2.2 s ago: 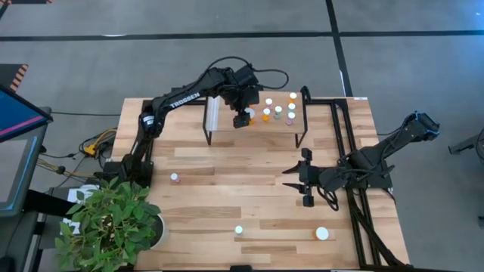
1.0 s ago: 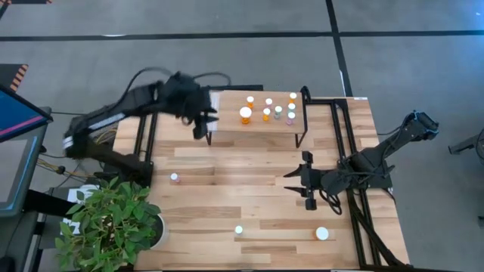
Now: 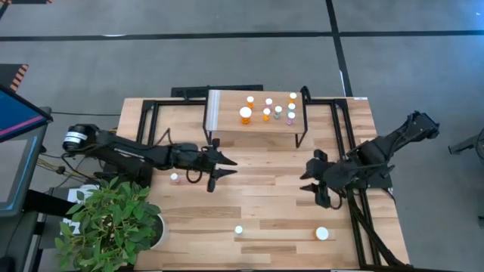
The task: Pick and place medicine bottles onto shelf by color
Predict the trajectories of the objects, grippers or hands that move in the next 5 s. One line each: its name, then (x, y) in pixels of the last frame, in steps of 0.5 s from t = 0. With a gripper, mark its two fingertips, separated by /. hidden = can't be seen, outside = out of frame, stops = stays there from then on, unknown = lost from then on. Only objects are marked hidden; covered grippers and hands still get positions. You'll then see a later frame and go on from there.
robot's left gripper: (238, 165)/(238, 171) (243, 167)/(243, 172) (243, 167)/(242, 172) (242, 175)/(241, 180) (241, 182)/(240, 188) stops
robot's right gripper: (299, 189)/(299, 179) (313, 206)/(314, 197) (318, 222)/(319, 213) (319, 239)/(322, 229) (322, 247)/(325, 238) (319, 247)/(324, 236) (320, 249)/(326, 232) (320, 255)/(325, 238) (319, 242)/(326, 227) stops

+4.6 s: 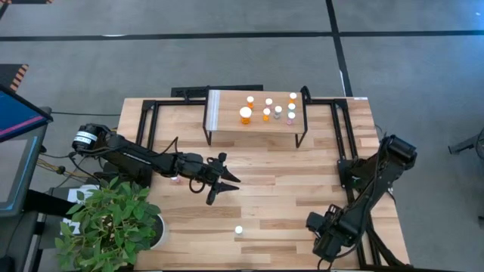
large orange medicine bottle: hidden hidden hidden hidden hidden (267, 201) (258, 197) (257, 198) (256, 200) (256, 202) (256, 204)
robot's left gripper: (241, 182)/(240, 188) (241, 182)/(240, 188) (241, 182)/(240, 188) (241, 182)/(240, 188) (241, 184)/(240, 190) (244, 180)/(241, 195) (248, 182)/(247, 197) (260, 187)/(258, 204) (259, 188)/(258, 204) (259, 194)/(257, 205) (258, 196)/(257, 203)
robot's right gripper: (320, 242)/(327, 227) (320, 241)/(326, 226) (321, 239)/(325, 229) (314, 238)/(317, 227) (288, 220)/(291, 209) (271, 203)/(274, 193) (260, 201)/(262, 191) (258, 203)/(261, 193) (257, 206)/(260, 196) stops

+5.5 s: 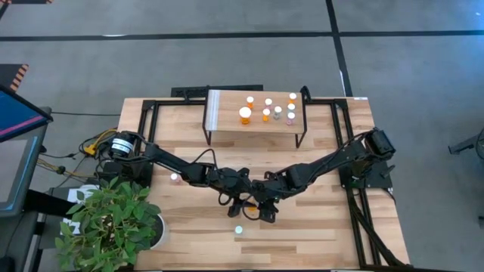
robot's right gripper: (257, 208)/(259, 197) (256, 208)/(257, 197) (257, 208)/(258, 198) (256, 207)/(258, 197) (256, 207)/(257, 196) (265, 204)/(268, 193) (275, 202)/(277, 191) (280, 201)/(283, 191) (280, 202)/(282, 191) (281, 208)/(284, 196) (278, 210)/(280, 199)

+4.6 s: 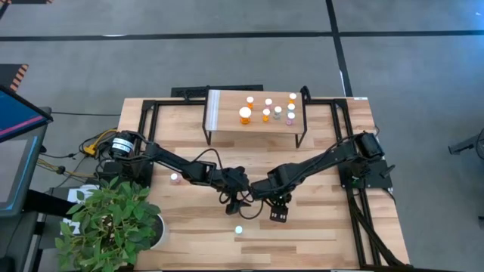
large orange medicine bottle: hidden hidden (279, 206) (279, 206) (279, 206) (279, 206) (279, 206) (271, 192) (257, 170) (235, 123) (227, 105)
robot's left gripper: (253, 191)/(251, 205) (254, 191)/(252, 205) (264, 194)/(261, 209) (280, 198)/(278, 214) (280, 197)/(278, 212) (282, 197)/(280, 212) (282, 201)/(280, 210) (280, 195)/(278, 205) (262, 165)/(261, 177) (234, 116)/(237, 127) (224, 91)/(228, 100)
robot's right gripper: (281, 211)/(283, 200) (280, 209)/(283, 198) (276, 194)/(279, 180) (286, 193)/(289, 178) (286, 193)/(289, 178) (286, 193)/(289, 177) (286, 193)/(289, 177) (286, 193)/(289, 178) (289, 199)/(291, 183) stops

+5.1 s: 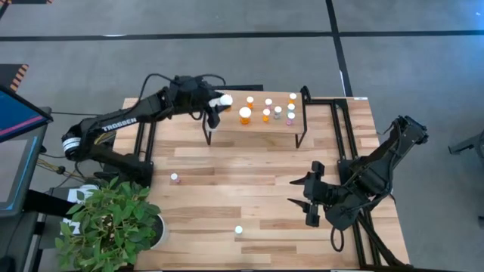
robot's left gripper: (224, 94)/(229, 102) (215, 90)/(221, 97) (220, 93)/(225, 100) (217, 92)/(224, 99) (211, 84)/(220, 94) (191, 117)/(196, 130) (177, 147)/(178, 162) (178, 149)/(184, 161) (171, 165)/(180, 176) (169, 169)/(178, 180) (171, 173)/(179, 183)
robot's right gripper: (288, 199)/(291, 183) (285, 193)/(288, 177) (279, 187)/(283, 172) stops

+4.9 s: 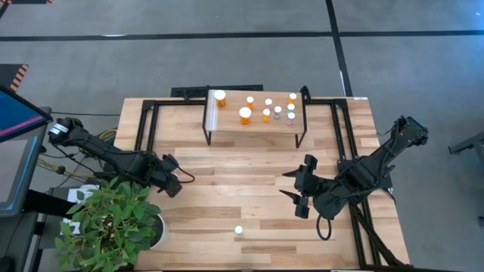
small pink medicine bottle: hidden hidden hidden hidden hidden hidden hidden hidden (199, 172) (207, 158) (219, 132)
robot's left gripper: (169, 173)/(178, 183) (172, 173)/(179, 182) (173, 175)/(178, 180) (175, 176)/(178, 180) (185, 169)/(188, 172) (178, 170)/(179, 176) (176, 168)/(174, 179) (179, 170)/(175, 179) (182, 174)/(181, 177) (204, 171)/(203, 176) (223, 132)/(224, 136)

